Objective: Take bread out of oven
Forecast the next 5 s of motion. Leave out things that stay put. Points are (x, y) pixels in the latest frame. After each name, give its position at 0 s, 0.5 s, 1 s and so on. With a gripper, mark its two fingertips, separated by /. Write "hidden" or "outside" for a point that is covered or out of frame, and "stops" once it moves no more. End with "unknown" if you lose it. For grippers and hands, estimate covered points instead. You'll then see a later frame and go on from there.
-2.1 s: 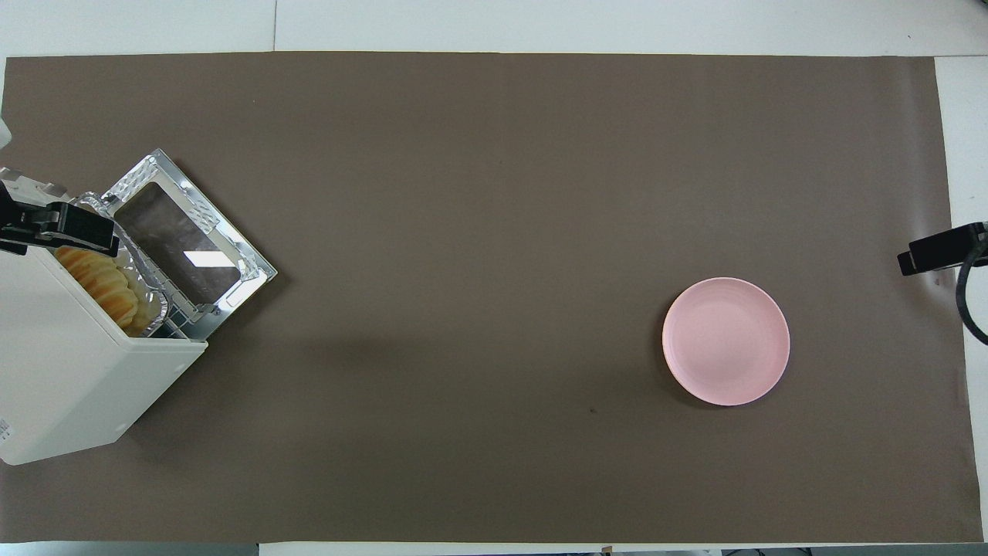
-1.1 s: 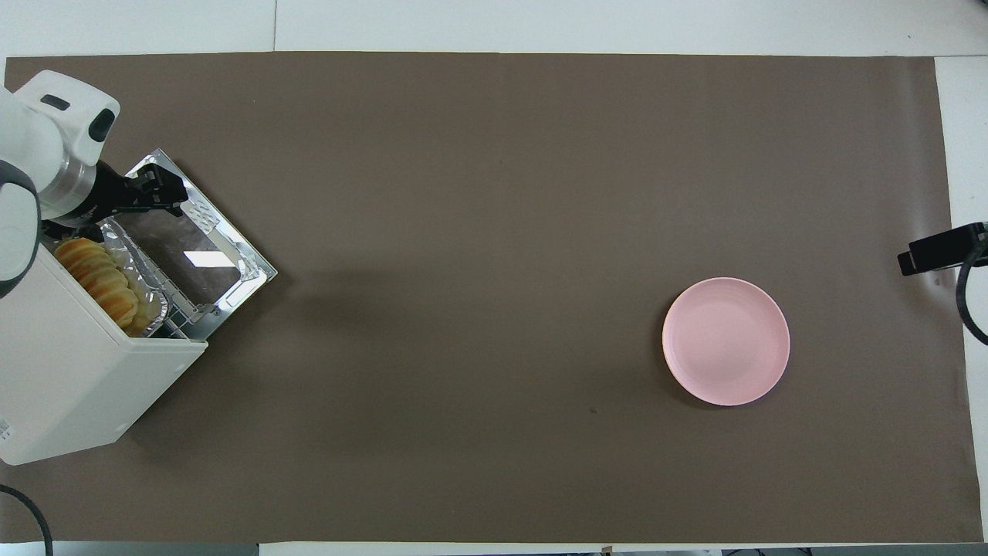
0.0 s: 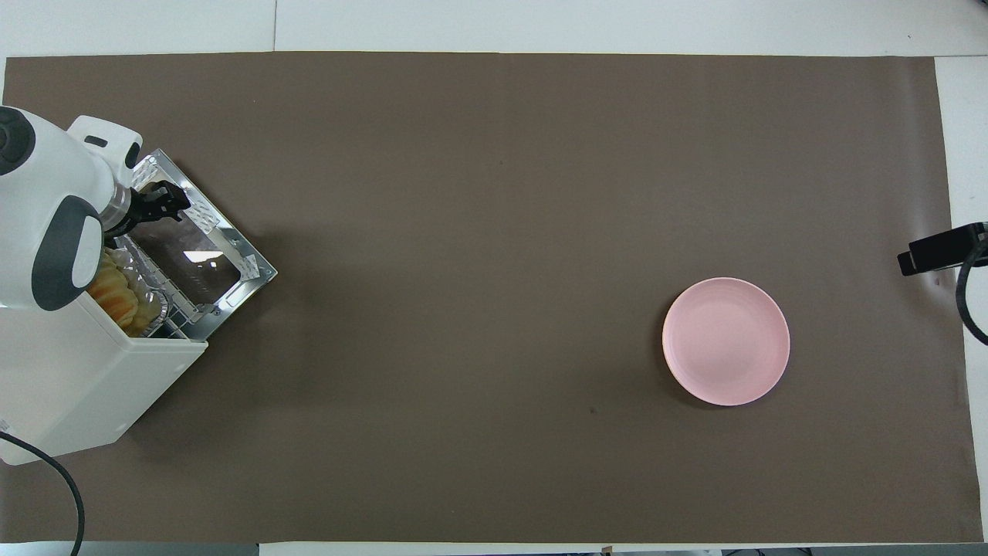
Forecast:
aluminium foil tray: (105, 270) (111, 269) (190, 261) (384, 241) (479, 264) (499, 273) stops
golden ridged bread: (99, 286) (105, 280) (198, 264) hidden (472, 278) (492, 286) stops
robot's left gripper: (171, 213)/(111, 239) (169, 233)/(142, 244) (240, 208)/(240, 208) (434, 220)/(433, 220) (526, 248)/(525, 248) (530, 231)/(497, 234) (325, 139)/(260, 169) (134, 202)/(51, 224) (75, 293)/outside (99, 275)/(8, 287) (121, 279)/(36, 290)
robot's right gripper: outside/(908, 263) outside/(908, 263) outside/(908, 263) outside/(908, 263) outside/(908, 263) outside/(908, 263) outside/(907, 272) outside/(904, 283) (950, 270)/(867, 288) (722, 265)/(651, 282) (584, 267)/(527, 277)

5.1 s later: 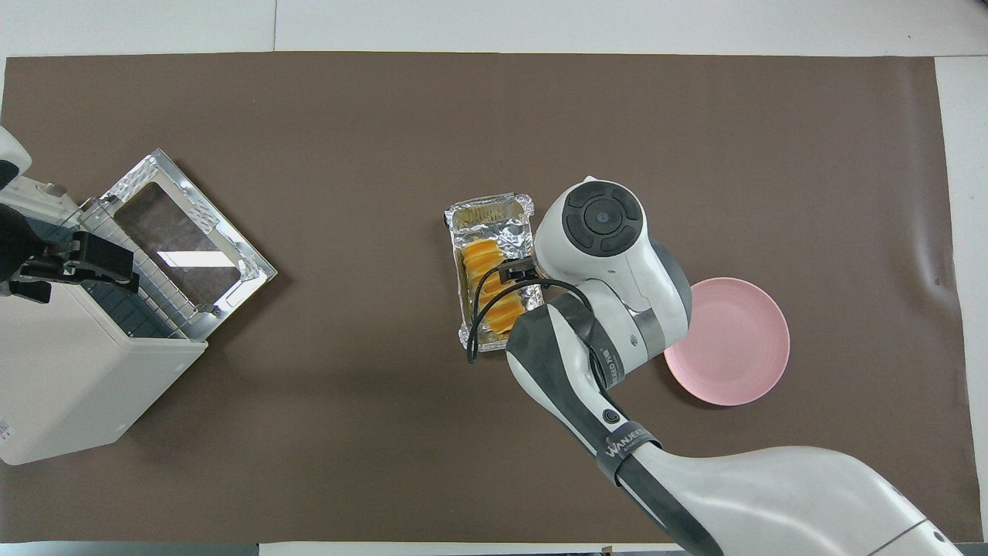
aluminium foil tray: (499, 273) (499, 273) (503, 268) (545, 233) (679, 190) (715, 182) (713, 181) (713, 181) (718, 180) stops
golden ridged bread: (492, 286) (492, 286) (498, 282) (542, 250) (672, 207) (706, 197) (704, 196) (704, 196) (709, 196) (718, 199) (752, 272)
robot's right gripper: (579, 265)/(524, 275) (568, 259)/(520, 269) (548, 261)/(541, 262) (571, 225)/(570, 225) (747, 172)/(746, 172) (743, 167)/(740, 168) (770, 161)/(725, 174) (741, 167)/(690, 182) (721, 171)/(695, 179) (727, 181)/(720, 183) (755, 250)/(748, 252)

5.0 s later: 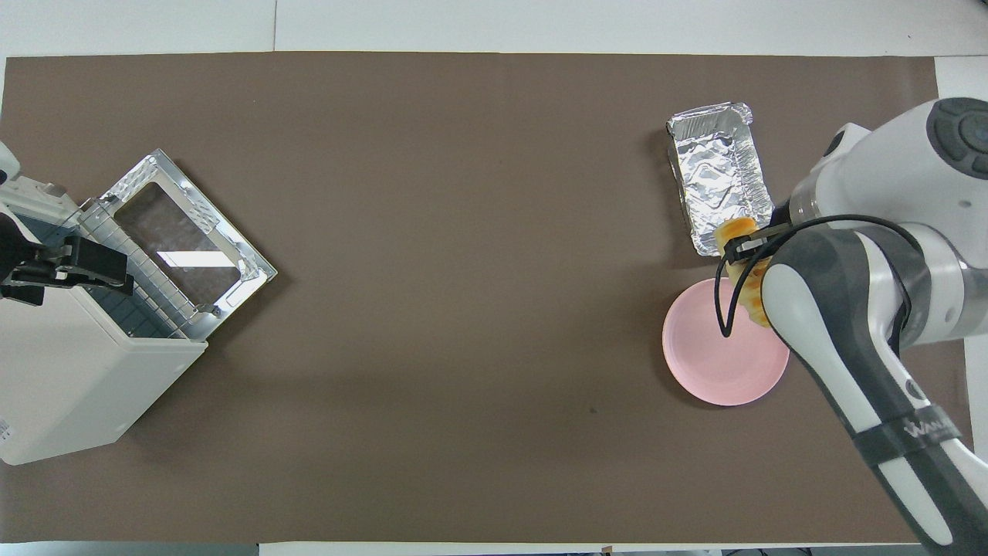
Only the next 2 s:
golden ridged bread: (752, 272) (730, 310) (706, 340) stops
robot's right gripper: (755, 250)/(748, 252) (718, 318)/(712, 320) (719, 323)/(698, 328) (786, 287)/(722, 302) (926, 262)/(848, 279)

